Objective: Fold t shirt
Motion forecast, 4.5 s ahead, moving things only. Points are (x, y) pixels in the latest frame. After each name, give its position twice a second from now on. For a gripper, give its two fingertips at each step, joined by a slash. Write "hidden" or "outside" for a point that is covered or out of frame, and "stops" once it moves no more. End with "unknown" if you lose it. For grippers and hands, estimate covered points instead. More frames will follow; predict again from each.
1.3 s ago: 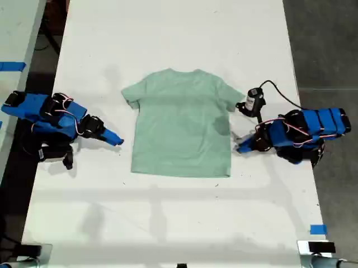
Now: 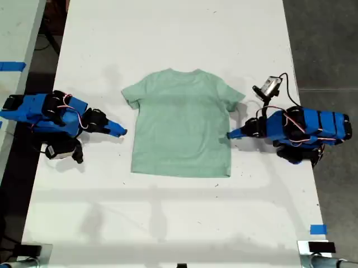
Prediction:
mint green t-shirt: (182, 122) (182, 122) (181, 122) (181, 122) (181, 122) (181, 122) (176, 124) (171, 126) stops
robot's right gripper: (234, 138)/(231, 137) (248, 95)/(231, 90) (249, 103)/(238, 99) (242, 103)/(234, 100) (239, 101)/(232, 98) (233, 101)/(232, 100) (215, 83)/(213, 83) (184, 106)/(183, 106) (209, 95)/(192, 94) (238, 128)/(227, 127)

